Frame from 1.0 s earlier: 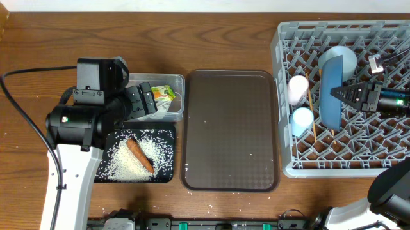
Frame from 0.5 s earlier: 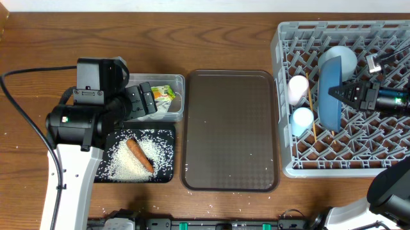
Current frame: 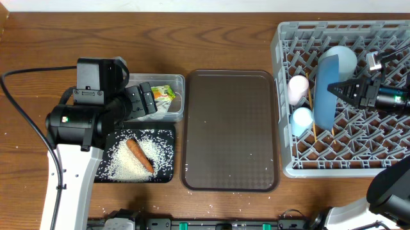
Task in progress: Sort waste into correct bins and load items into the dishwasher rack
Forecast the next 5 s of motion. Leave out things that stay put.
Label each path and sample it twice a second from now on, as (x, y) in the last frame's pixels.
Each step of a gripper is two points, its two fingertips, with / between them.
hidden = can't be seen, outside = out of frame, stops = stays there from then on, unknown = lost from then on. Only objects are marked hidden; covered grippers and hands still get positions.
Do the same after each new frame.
large blue plate: (327, 92) (343, 99) (360, 106) (365, 114) (363, 123) (361, 132) (360, 135) stops
robot's right gripper: (329, 88)/(329, 88) (352, 90)/(352, 90) (375, 93)/(375, 93) (403, 104)/(406, 121) outside (345, 78)/(369, 87) (312, 86)/(348, 84) (311, 86)/(347, 84) (307, 88)/(349, 79) (357, 156)/outside (322, 127)/(372, 119)

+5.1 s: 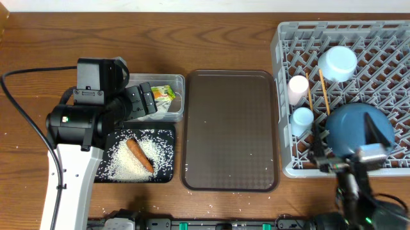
robot's left gripper: (119, 104)/(152, 96) (119, 104)/(151, 96) (119, 104)/(151, 96) (119, 104)/(151, 96) (119, 104)/(151, 96) (91, 135)/(130, 130) (103, 163)/(137, 161) (114, 126)/(142, 126) (126, 129)/(151, 127) (126, 131)/(153, 130) (124, 130)/(155, 132)
robot's right gripper: (313, 122)/(360, 113) (298, 129)/(336, 123) (295, 133)/(331, 128) stops

